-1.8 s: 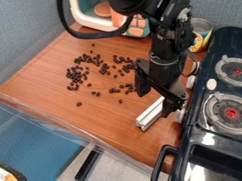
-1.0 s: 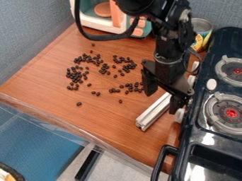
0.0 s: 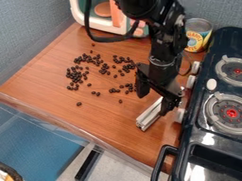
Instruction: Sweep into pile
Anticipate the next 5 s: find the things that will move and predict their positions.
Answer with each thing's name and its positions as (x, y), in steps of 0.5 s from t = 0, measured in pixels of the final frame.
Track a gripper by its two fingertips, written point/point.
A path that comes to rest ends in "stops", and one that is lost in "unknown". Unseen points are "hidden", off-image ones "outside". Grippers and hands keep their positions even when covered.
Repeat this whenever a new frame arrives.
silver aluminium bar: (161, 108) (158, 105) (155, 101) (150, 97) (142, 92) (131, 87) (113, 82) (95, 78) (83, 77) (81, 68) (100, 59)
black beans: (101, 73) (101, 73) (101, 73) (101, 73) (100, 72) (98, 72) (95, 70) (92, 69) (88, 69) stops
black robot gripper: (141, 96)/(163, 115) (144, 101)/(158, 113) (144, 102)/(154, 110) (139, 98)/(149, 106) (131, 93)/(141, 101) (120, 88)/(131, 95) (103, 84)/(113, 90) (85, 79)/(96, 85) (72, 79)/(85, 84) (71, 70)/(84, 75) (92, 63)/(105, 66)

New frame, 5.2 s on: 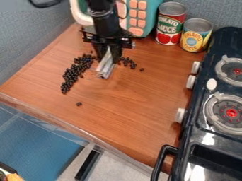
silver aluminium bar: (110, 55) (138, 62) (150, 68) (144, 65) (138, 62) (127, 60) (112, 59) (100, 60) (88, 60) (78, 59) (95, 50)
black beans: (88, 69) (88, 69) (88, 69) (87, 69) (87, 69) (85, 69) (82, 69) (77, 70) (73, 70) (65, 71) (64, 71)
black robot gripper: (102, 61)/(115, 63) (130, 68)/(145, 70) (142, 74)/(155, 77) (137, 72)/(151, 74) (132, 69)/(146, 70) (121, 68)/(135, 67) (107, 68)/(120, 65) (94, 68)/(108, 66) (82, 69)/(96, 67) (72, 68)/(86, 66) (90, 57)/(103, 56)

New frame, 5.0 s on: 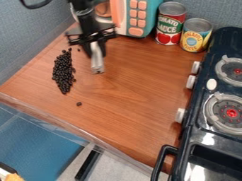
silver aluminium bar: (95, 50) (122, 68) (116, 90) (97, 92) (87, 91) (79, 79) (86, 71) (111, 59) (124, 60) (113, 53) (103, 49)
black robot gripper: (90, 57)/(103, 56) (115, 73)/(128, 75) (106, 91)/(118, 97) (87, 95)/(99, 101) (76, 94)/(88, 100) (68, 83)/(80, 88) (76, 75)/(88, 80) (103, 65)/(117, 68) (117, 69)/(131, 69) (107, 61)/(121, 60) (99, 56)/(111, 53)

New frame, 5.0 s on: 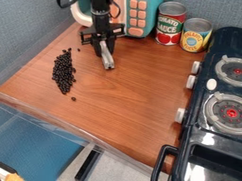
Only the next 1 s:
silver aluminium bar: (103, 49) (101, 50) (92, 53)
black robot gripper: (99, 56)/(111, 53) (96, 58)/(109, 54) (88, 61)/(100, 56)

